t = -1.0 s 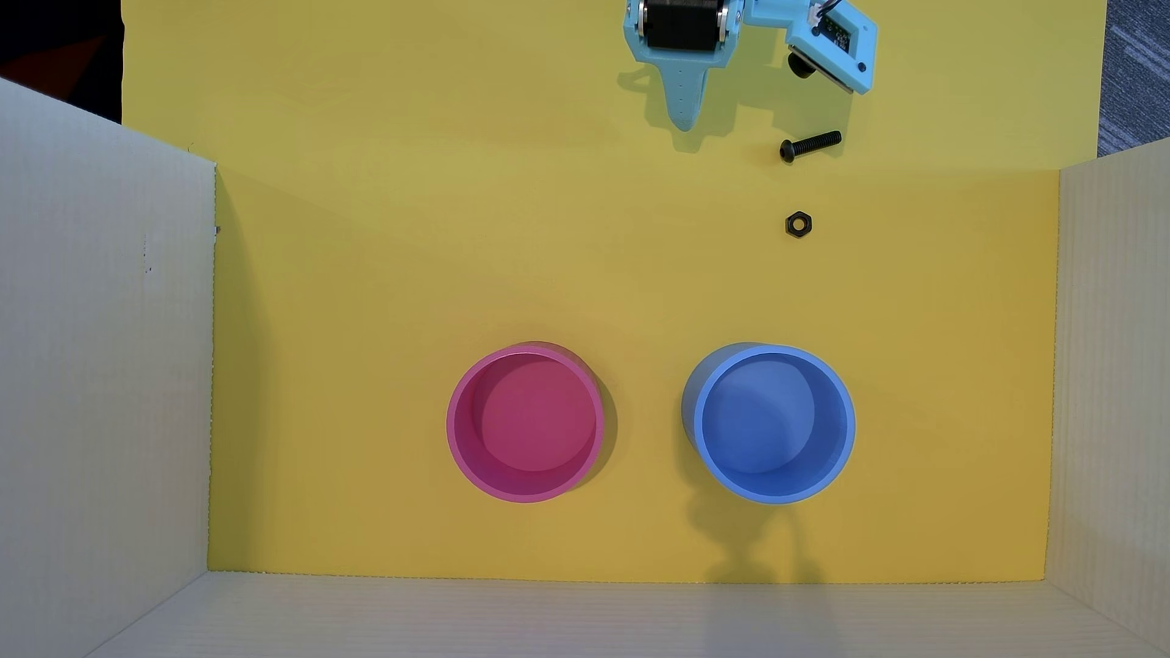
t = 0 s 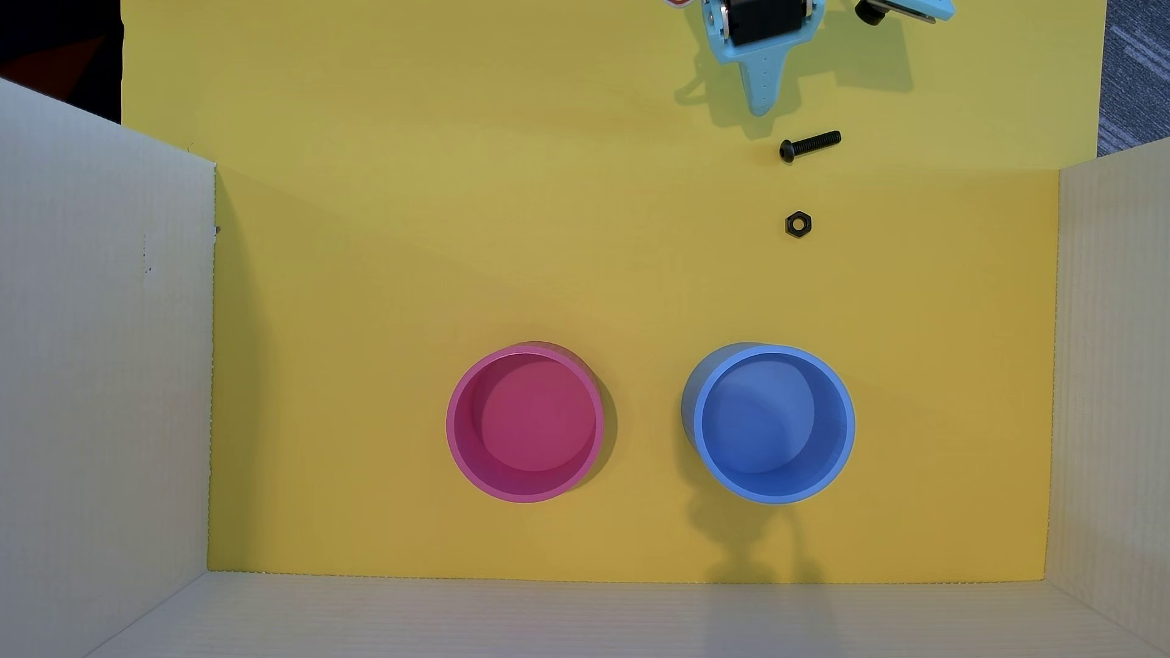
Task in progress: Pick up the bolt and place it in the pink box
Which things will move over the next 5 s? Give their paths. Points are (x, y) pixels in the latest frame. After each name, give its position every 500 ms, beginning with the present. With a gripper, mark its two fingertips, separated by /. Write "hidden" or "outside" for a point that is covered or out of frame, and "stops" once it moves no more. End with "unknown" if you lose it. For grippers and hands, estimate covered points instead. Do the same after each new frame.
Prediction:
gripper: (750, 98)/(750, 99) (770, 102)/(789, 126) (815, 78)/(848, 104) (804, 63)/(840, 98) (805, 76)/(837, 119) (798, 89)/(824, 136) (793, 92)/(815, 141) (793, 97)/(813, 144) (785, 86)/(800, 124) (779, 74)/(781, 78) (770, 105)/(772, 110)

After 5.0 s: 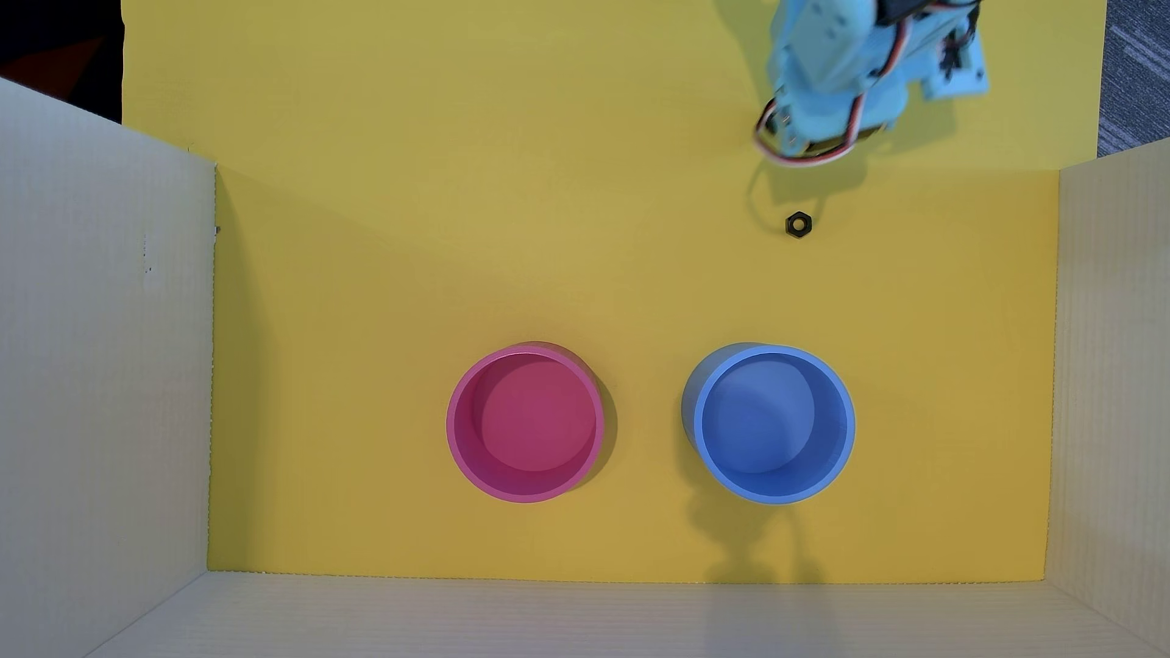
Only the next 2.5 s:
gripper: (770, 105)/(772, 110) (640, 263)/(640, 268) (564, 353)/(563, 359) (539, 363)/(527, 417) (629, 274)/(628, 276) (693, 181)/(693, 181)

